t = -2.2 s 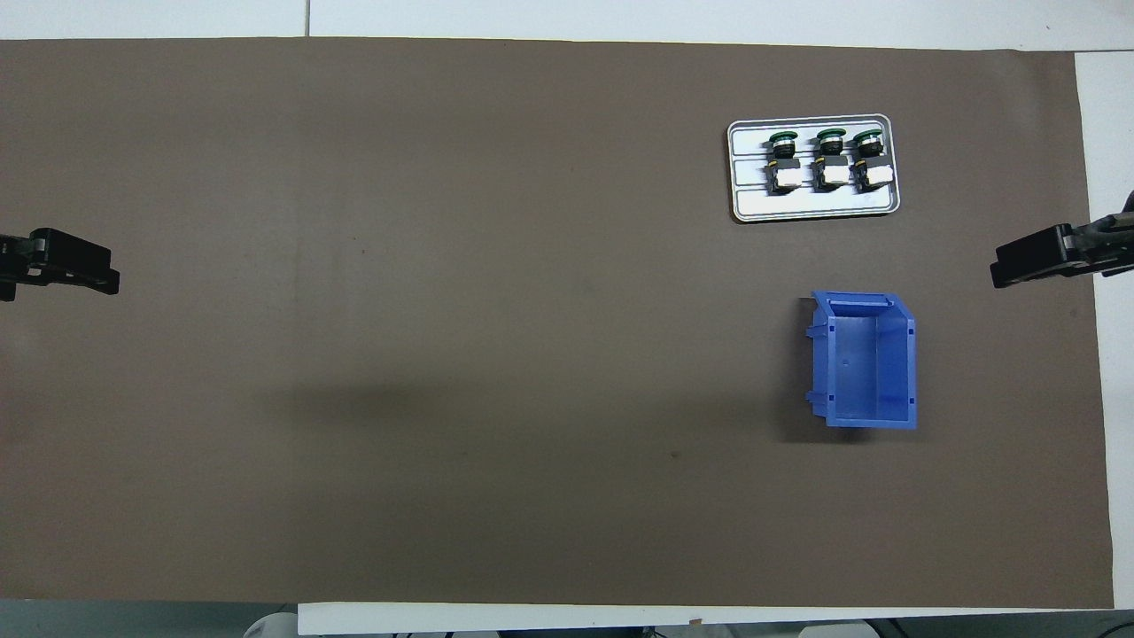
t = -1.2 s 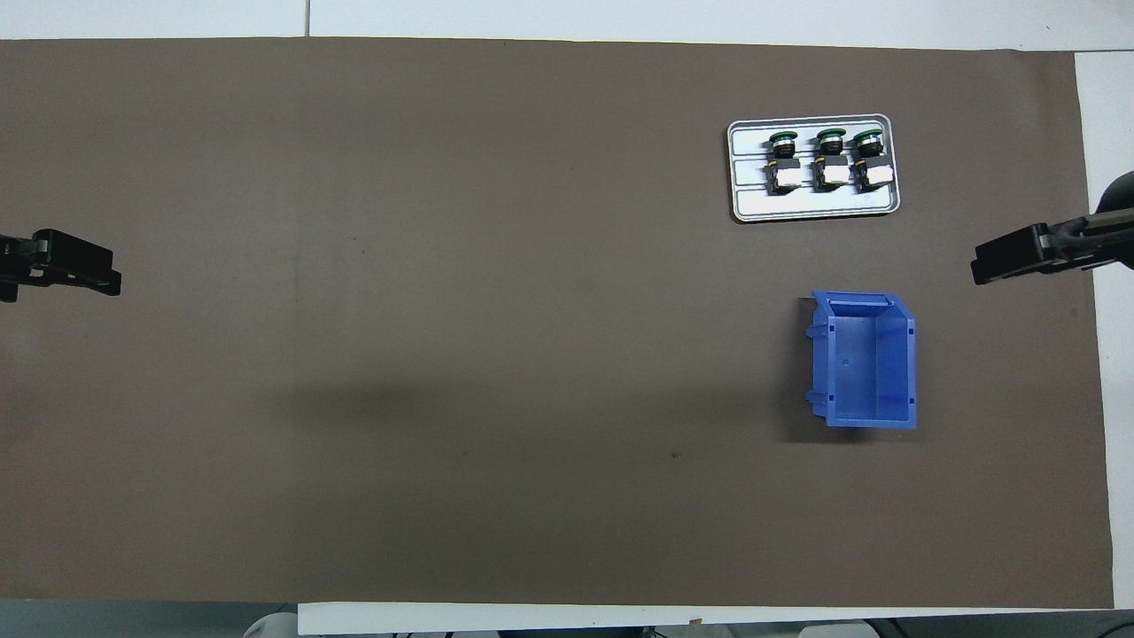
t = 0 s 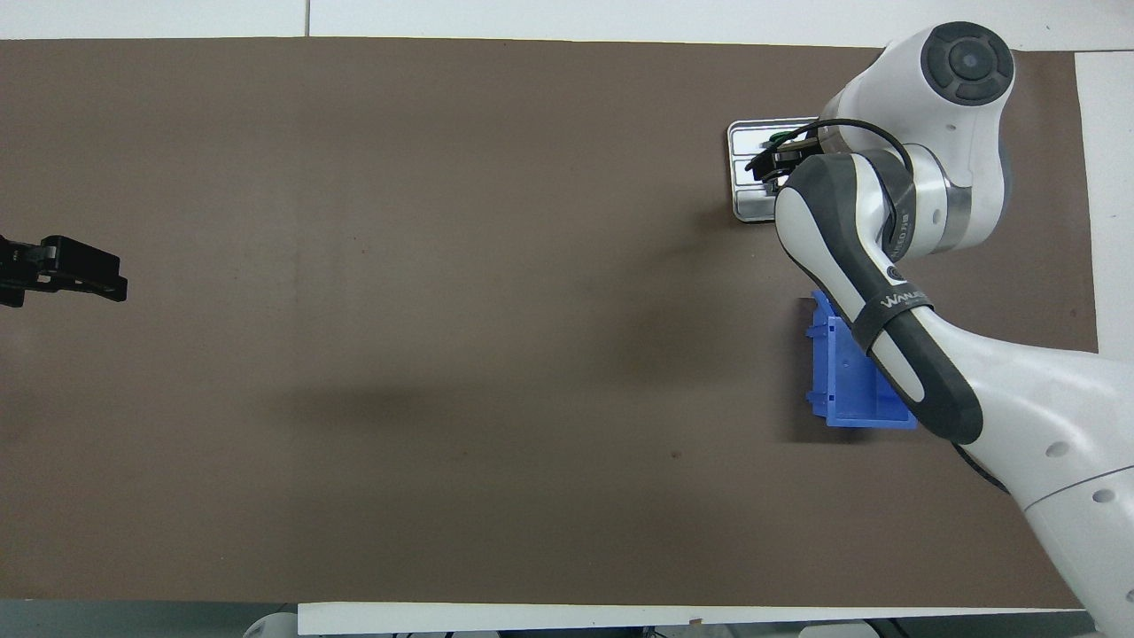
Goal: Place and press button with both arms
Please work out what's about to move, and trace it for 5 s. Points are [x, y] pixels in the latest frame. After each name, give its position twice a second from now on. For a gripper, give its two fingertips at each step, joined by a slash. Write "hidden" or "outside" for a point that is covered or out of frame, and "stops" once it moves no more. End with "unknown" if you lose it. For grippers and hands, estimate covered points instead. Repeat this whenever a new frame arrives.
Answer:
green push button: [783, 161] [783, 161] hidden hidden hidden hidden hidden hidden hidden hidden [484, 326]
robot's left gripper: [113, 289]/[16, 295] [114, 289]/[16, 296] [115, 290]/[18, 297] [116, 293]/[19, 299] [122, 294]/[24, 299] [124, 296]/[27, 300] [122, 298]/[25, 304] [120, 299]/[24, 302] [120, 301]/[24, 305] [121, 300]/[25, 307] [125, 297]/[29, 319]
robot's right gripper: [831, 164]/[766, 175] [820, 168]/[760, 177] [811, 166]/[759, 174] [796, 172]/[766, 177] [788, 168]/[761, 173] [690, 204]/[659, 203] [568, 284]/[542, 269] [502, 320]/[494, 293] [472, 335]/[468, 308] [472, 346]/[466, 292] [550, 293]/[522, 228]

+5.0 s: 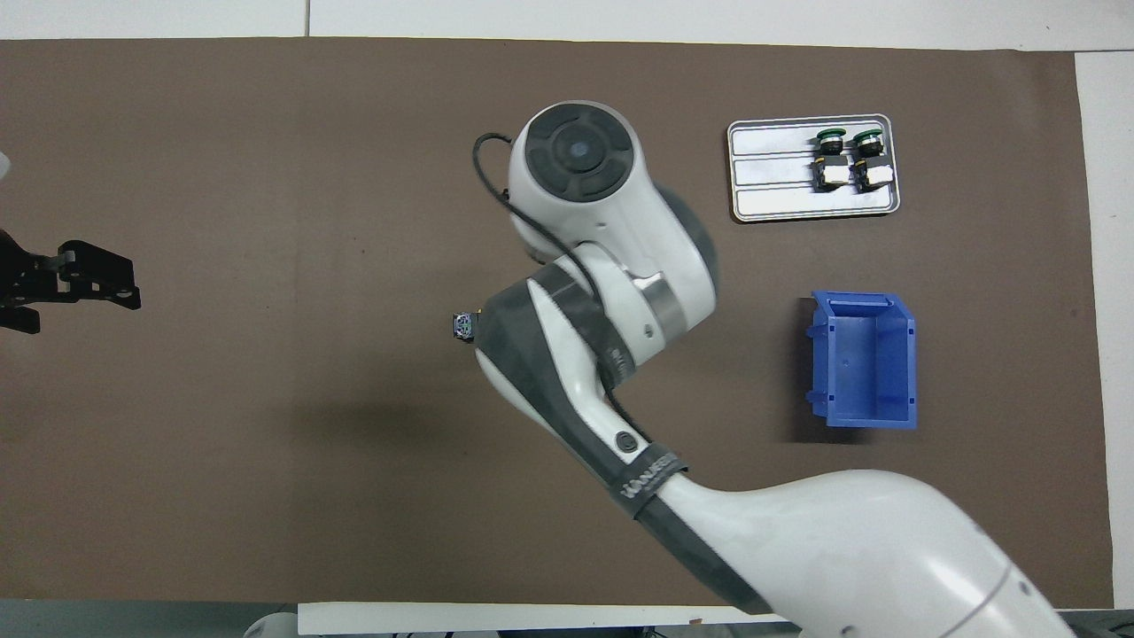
green push button: [484, 326] [484, 326] [484, 326] [484, 326] [484, 326] [484, 326] [484, 326] hidden [477, 317] [466, 298] [477, 287]
robot's left gripper: [127, 298]/[31, 321] [233, 308]/[149, 352] [355, 297]/[309, 362] [424, 276]/[404, 341] [480, 287]/[474, 349] [480, 291]/[481, 351] [491, 298]/[493, 355] [493, 317]/[494, 338] [484, 302]/[486, 324] [470, 282]/[472, 305] [485, 276]/[487, 299]
robot's right gripper: [564, 286]/[534, 221] [789, 236]/[720, 189] [1020, 247]/[928, 231] [1126, 302]/[1027, 295] outside/[1038, 291] [1124, 301]/[1026, 295] stops

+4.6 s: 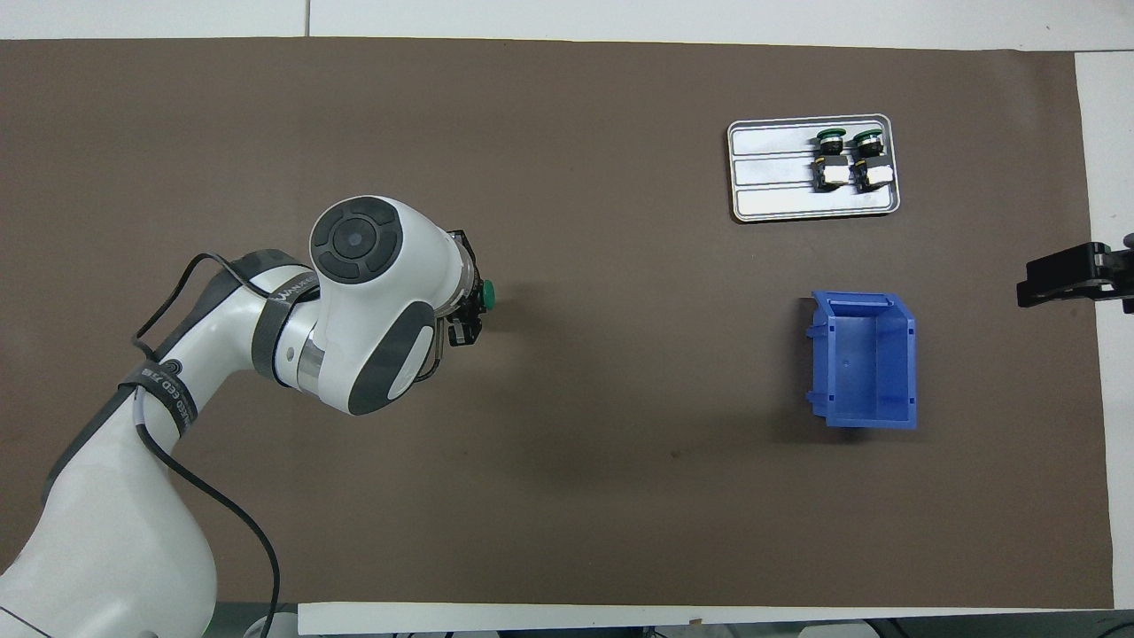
green push button: [466, 296] [479, 285] [483, 280] [482, 278] [485, 279] [487, 286] [479, 286] [500, 312] [495, 326] stops
robot's left gripper: [473, 283]/[475, 306] [486, 274]/[487, 297] [483, 264]/[481, 288] [484, 262]/[484, 286] [489, 258]/[490, 282] [496, 272]/[497, 297] [482, 270]/[485, 294] [506, 295]/[508, 319] [500, 309]/[502, 332] stops

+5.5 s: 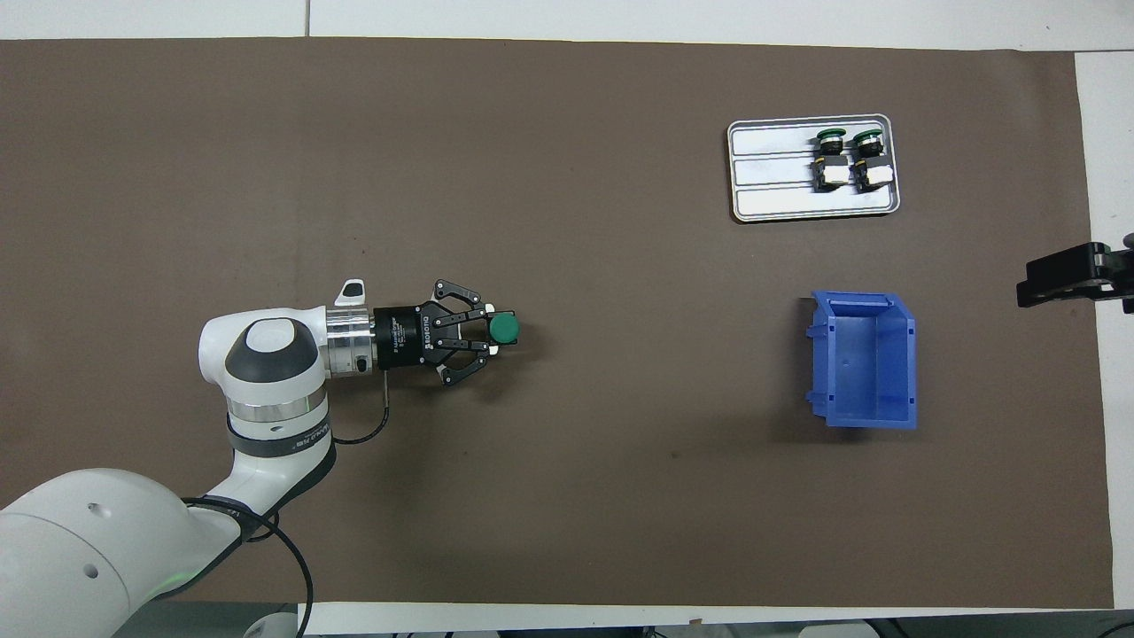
green push button: [503, 330] [496, 325] [489, 320] [484, 313] [479, 307] stops
robot's left gripper: [507, 312]/[510, 335] [504, 309]/[507, 333] [502, 305]/[506, 337] [492, 289]/[499, 353] [491, 289]/[497, 354] [486, 274]/[490, 339] [476, 273]/[475, 342] [409, 255]/[395, 327] [378, 251]/[344, 318] [394, 258]/[338, 311] [419, 283]/[376, 307]

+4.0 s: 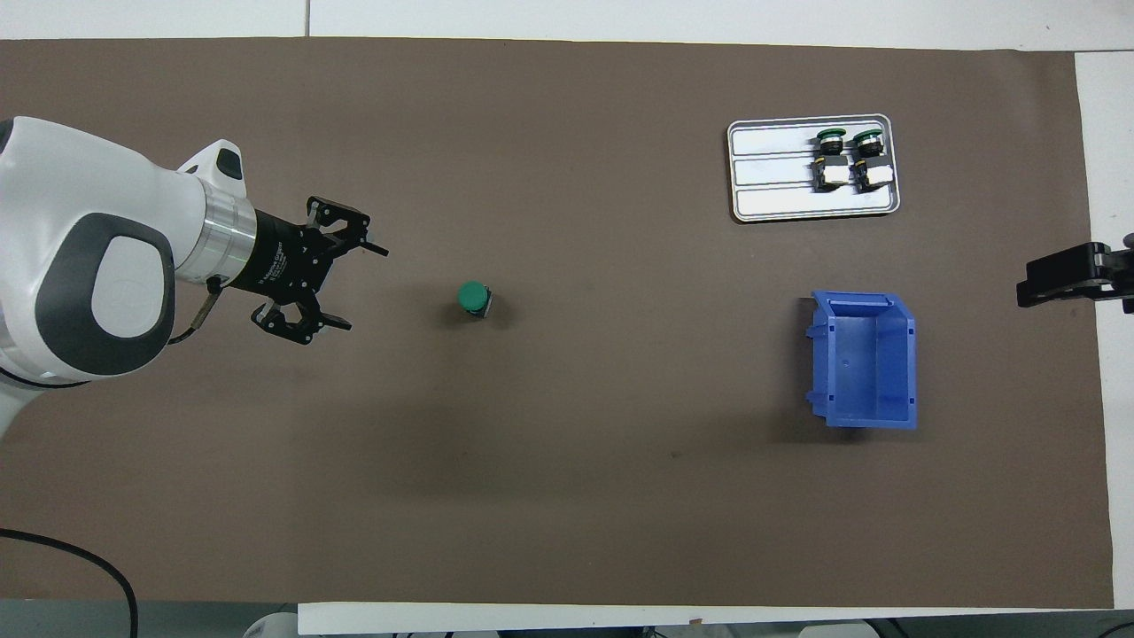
robot's left gripper: [378, 251]/[344, 318] [395, 259]/[338, 311] [420, 285]/[380, 307] [455, 297]/[451, 299] [469, 297]/[469, 297] [469, 300]/[469, 300] [470, 300]/[470, 300] [476, 294]/[471, 297] [432, 258]/[408, 270] [299, 221]/[228, 256] [157, 252]/[75, 276]

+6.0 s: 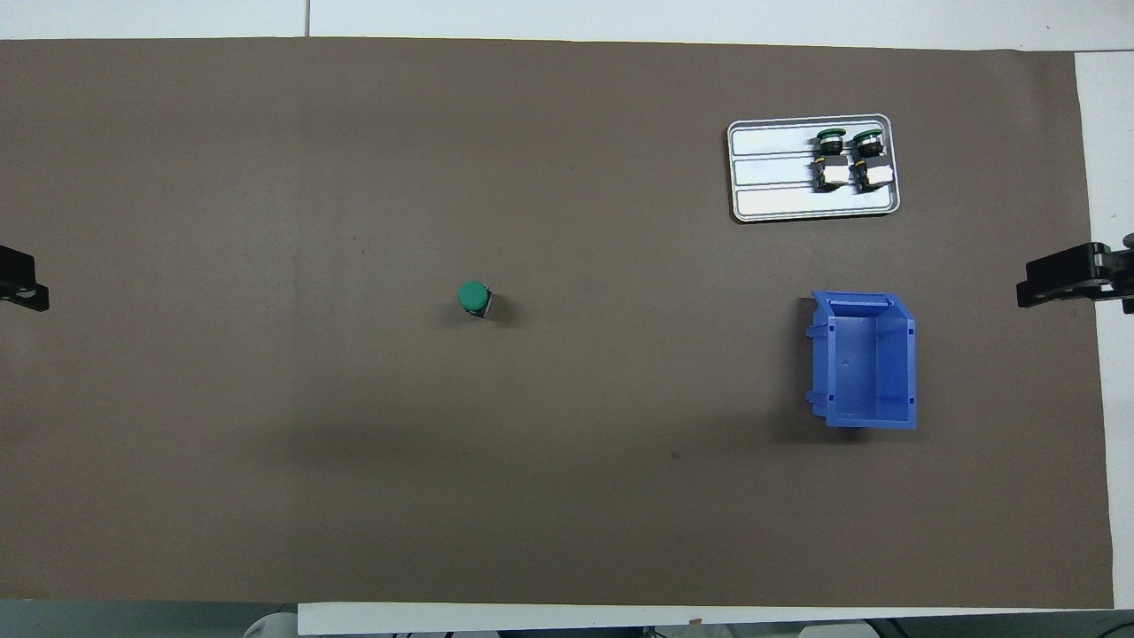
green push button: [475, 299] [475, 299] [475, 299] [475, 299] hidden hidden hidden hidden hidden [848, 311] [900, 319]
robot's left gripper: [33, 300]/outside [58, 301]/outside stops
robot's right gripper: [1125, 301]/[1026, 295] [1125, 301]/[1026, 295] [932, 292]/[838, 292] [593, 297]/[515, 278] [501, 304]/[435, 282] [498, 294]/[436, 273] [505, 310]/[456, 296] [501, 304]/[479, 301] [642, 279]/[617, 280] [865, 332]/[841, 337] [898, 335]/[875, 340]

